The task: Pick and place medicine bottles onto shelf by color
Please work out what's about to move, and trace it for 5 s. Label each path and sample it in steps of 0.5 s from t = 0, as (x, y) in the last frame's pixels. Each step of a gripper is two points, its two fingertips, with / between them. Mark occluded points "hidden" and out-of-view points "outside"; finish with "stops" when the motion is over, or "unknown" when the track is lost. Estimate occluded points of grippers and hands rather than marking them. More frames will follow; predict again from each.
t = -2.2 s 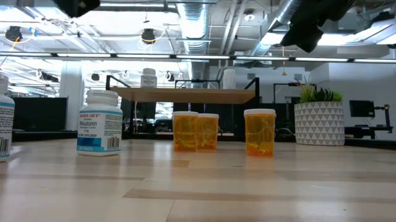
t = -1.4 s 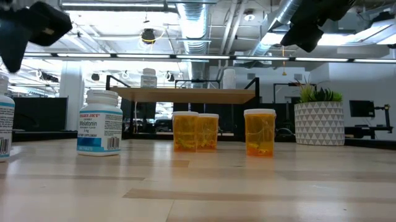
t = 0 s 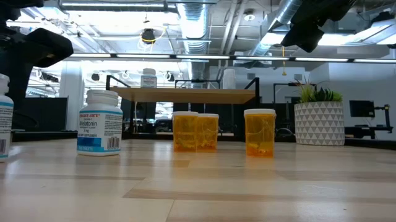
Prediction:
white melatonin bottle with blue label: (2, 118) (40, 39) (106, 54) (144, 68) (143, 74) (146, 75) stops
robot's left gripper: (14, 109)/outside (62, 38)/(38, 32) (143, 35)/(138, 35) (153, 66)/(150, 65) (146, 72)/(144, 71) (148, 72)/(146, 71) (151, 71)/(148, 70) (151, 68)/(148, 68) (161, 47)/(157, 44) (149, 37)/(140, 27) (128, 20)/(113, 3)
robot's right gripper: (292, 23)/(283, 45) (291, 24)/(282, 45) (287, 28)/(278, 46) (284, 30)/(277, 48) (285, 31)/(277, 48) (285, 31)/(277, 48) (285, 31)/(277, 48) (285, 31)/(277, 48) (285, 31)/(277, 48) (294, 39)/(285, 55) outside/(293, 23)

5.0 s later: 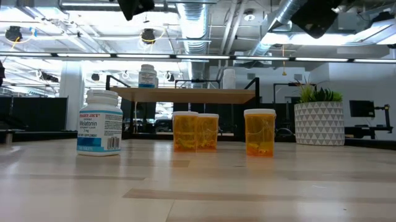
white melatonin bottle with blue label: (100, 123) (100, 123) (100, 123) (100, 123) (100, 123) (94, 123) (85, 123) (83, 123) (84, 115) (101, 80) (117, 73)
robot's left gripper: (128, 20)/(113, 3) (124, 30)/(106, 13) (122, 66)/(101, 56) (114, 80)/(89, 76) (120, 81)/(95, 77) (118, 96)/(92, 95) (102, 117)/(71, 116) (103, 122)/(71, 121) (102, 122)/(71, 121) (109, 91)/(91, 90) (138, 44)/(133, 44)
robot's right gripper: outside/(293, 23) outside/(308, 10) outside/(296, 16) (281, 32)/(283, 47) (274, 59)/(277, 68) (272, 55)/(276, 66) (272, 55)/(276, 65) (272, 55)/(276, 65) (272, 55)/(276, 65) (271, 53)/(275, 64) (269, 49)/(273, 63)

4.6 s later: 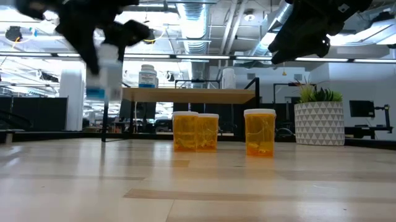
white melatonin bottle with blue label: (104, 73) (120, 73) (137, 72) (144, 65) (140, 73) (149, 75) (149, 75) (149, 75) (146, 75) (141, 75) (140, 75)
robot's left gripper: (118, 75)/(101, 74) (138, 48)/(133, 48) (146, 69)/(142, 69) (149, 66)/(146, 67) (145, 69)/(142, 70) (150, 62)/(147, 63) (162, 55)/(159, 56) (165, 60)/(162, 66) (167, 69)/(164, 77) (160, 70)/(158, 79) (183, 59)/(181, 62)

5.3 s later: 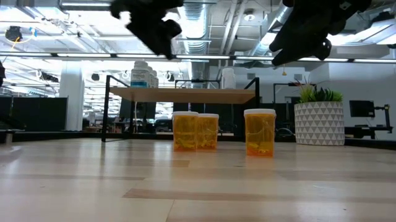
orange pill bottle with white cap: (260, 133) (260, 133) (260, 133) (260, 133) (260, 133) (260, 133) (260, 133) (260, 133) (260, 133) (260, 133) (274, 136)
robot's left gripper: (170, 60)/(159, 56) (128, 53)/(111, 41) (111, 46)/(96, 34) (127, 42)/(119, 34) (121, 58)/(114, 55) (119, 59)/(111, 56) (116, 62)/(110, 58) stops
robot's right gripper: (270, 50)/(274, 64) (270, 50)/(273, 64) (254, 56)/(261, 68) (246, 53)/(253, 67) (246, 21)/(247, 48) (243, 51)/(244, 62) (257, 59)/(252, 68) (252, 65)/(249, 74) (252, 69)/(251, 79) (249, 83)/(253, 90) (252, 99)/(251, 103)

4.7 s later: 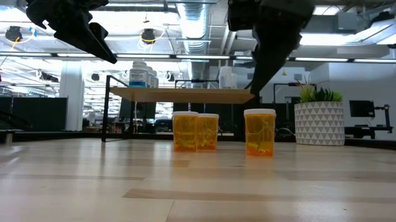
orange pill bottle with white cap: (260, 133) (284, 138) (366, 144) (366, 144) (363, 144) (358, 144) (347, 143) (344, 143) (329, 131) (253, 73) (195, 53)
robot's right gripper: (254, 88)/(253, 94) (259, 125)/(257, 122) (286, 101)/(286, 100) (377, 101)/(380, 100) (355, 135)/(363, 133) (360, 163)/(366, 154) (337, 143)/(343, 139) (330, 145)/(336, 141) (330, 145)/(335, 142) (250, 79)/(259, 81) (181, 47)/(192, 51)

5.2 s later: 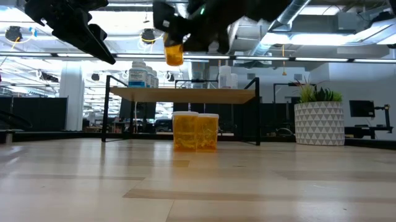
orange pill bottle with white cap: (173, 49) (172, 69) (179, 76) stops
robot's right gripper: (170, 45)/(181, 48) (169, 64)/(180, 66) (175, 71)/(187, 73) (175, 75)/(190, 76) (173, 75)/(188, 77) (169, 65)/(187, 67) (165, 35)/(183, 32) (216, 42)/(227, 42) (217, 65)/(227, 66) (223, 69)/(227, 70) (232, 75)/(236, 75)

